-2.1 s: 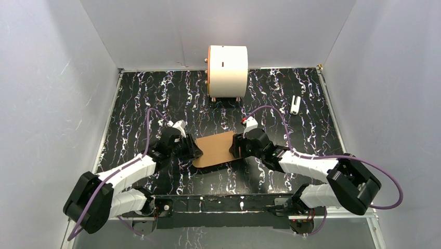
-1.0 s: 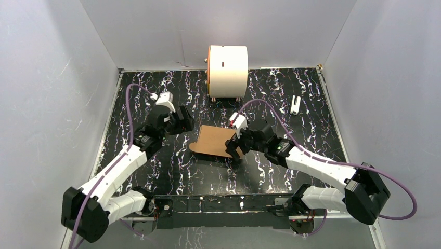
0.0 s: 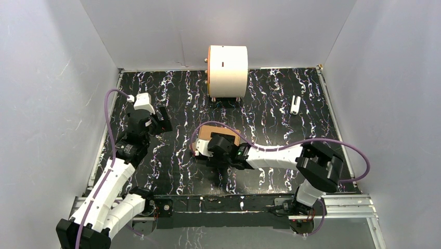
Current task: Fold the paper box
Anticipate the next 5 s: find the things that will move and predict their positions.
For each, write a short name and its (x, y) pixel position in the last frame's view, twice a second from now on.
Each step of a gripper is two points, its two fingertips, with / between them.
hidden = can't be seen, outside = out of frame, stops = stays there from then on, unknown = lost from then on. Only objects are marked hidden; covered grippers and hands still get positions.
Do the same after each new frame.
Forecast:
brown paper box: (217, 142) (217, 141) (217, 139) (216, 133) (218, 129) (220, 126) stops
robot's left gripper: (148, 121)/(169, 118) (147, 121)/(167, 118) (152, 121)/(172, 118) (154, 114)/(174, 113) (160, 117)/(180, 118) (167, 121)/(186, 122) (176, 116)/(193, 120) (187, 108)/(201, 114) (195, 112)/(203, 116) (201, 115)/(204, 116) (202, 117)/(203, 117)
robot's right gripper: (221, 157)/(225, 139) (223, 148)/(225, 138) (223, 143)/(223, 140) (221, 132)/(222, 129) (225, 121)/(225, 120) (227, 119)/(230, 112) (241, 119)/(252, 113) (241, 124)/(250, 120) (243, 122)/(245, 122) stops

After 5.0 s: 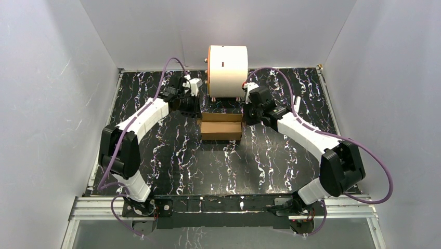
robot's left gripper: (202, 117)/(203, 118) (201, 119)/(202, 119) (201, 120)/(202, 120) (200, 121)/(202, 121) (197, 119)/(200, 119) (188, 119)/(196, 120) (195, 121)/(197, 121) stops
robot's right gripper: (243, 120)/(243, 120) (241, 120)/(241, 120) (242, 120)/(242, 120) (242, 121)/(242, 121) (241, 123)/(241, 123) (241, 123)/(241, 123) (241, 123)/(241, 123) (241, 123)/(241, 123) (237, 124)/(237, 124) (231, 127)/(238, 126) (232, 126)/(237, 125)

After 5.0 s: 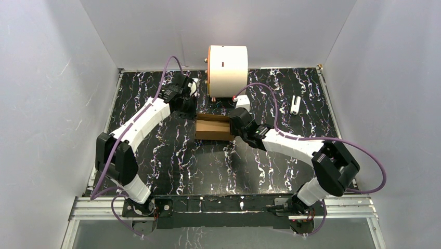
robot's left gripper: (196, 119)/(197, 119) (194, 122)/(195, 122) (191, 124)/(192, 124) (192, 123)/(193, 123) (193, 120)/(194, 120) (192, 124)/(192, 124) (193, 122)/(194, 122) (190, 125)/(191, 125) (191, 126)/(191, 126) (190, 127)/(191, 127) (190, 130)/(191, 130)

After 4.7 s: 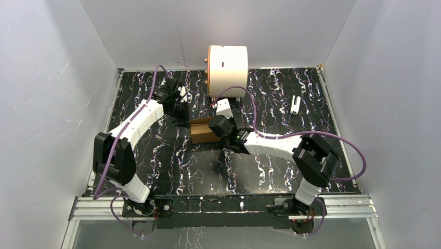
robot's left gripper: (190, 127)/(191, 127) (190, 131)/(191, 131) (190, 131)/(191, 130) (190, 131)/(191, 130) (191, 131)/(192, 131) (190, 130)/(191, 130) (191, 131)/(192, 131) (191, 131)/(192, 131) (185, 136)/(190, 136) (179, 127)/(194, 124) (187, 118)/(197, 114)
robot's right gripper: (225, 126)/(230, 124) (225, 126)/(231, 124) (229, 126)/(234, 124) (226, 124)/(233, 122) (230, 122)/(232, 121) (233, 122)/(233, 122) (232, 122)/(232, 122) (232, 125)/(232, 125) (230, 128)/(237, 126) (232, 121)/(244, 119) (230, 120)/(241, 118)

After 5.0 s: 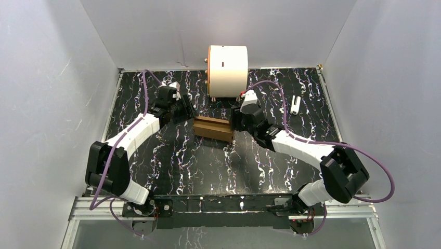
brown paper box: (213, 129) (212, 136) (211, 143) (209, 150) (211, 150) (212, 148) (214, 144) (215, 144) (217, 143) stops
robot's left gripper: (187, 118)/(197, 115) (187, 133)/(195, 130) (178, 136)/(189, 131) (189, 160)/(193, 158) (190, 159)/(191, 158) (195, 152)/(196, 152) (194, 146)/(198, 145) (201, 155)/(205, 155) (216, 161)/(218, 161) (222, 160)/(224, 159) (216, 159)/(220, 158)
robot's right gripper: (230, 120)/(241, 118) (233, 134)/(243, 132) (222, 137)/(235, 129) (208, 137)/(220, 128) (206, 143)/(216, 135) (206, 144)/(214, 138) (211, 136)/(222, 132) (220, 136)/(231, 132) (221, 142)/(231, 140) (222, 144)/(231, 143) (225, 143)/(236, 142)

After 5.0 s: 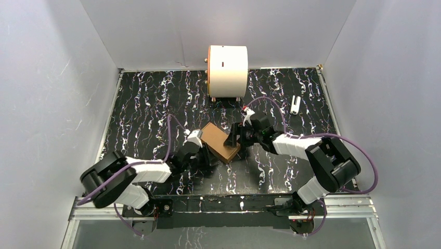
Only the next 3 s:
robot's left gripper: (215, 158)/(218, 158) (192, 145)/(194, 144) (195, 140)/(196, 139) (201, 134)/(201, 134) (200, 135)/(201, 134) (181, 135)/(190, 129) (143, 122)/(161, 114)
robot's right gripper: (224, 143)/(236, 142) (217, 129)/(228, 128) (213, 129)/(222, 128) (212, 131)/(220, 131) (213, 132)/(222, 131) (233, 122)/(247, 122) (267, 114)/(287, 114)

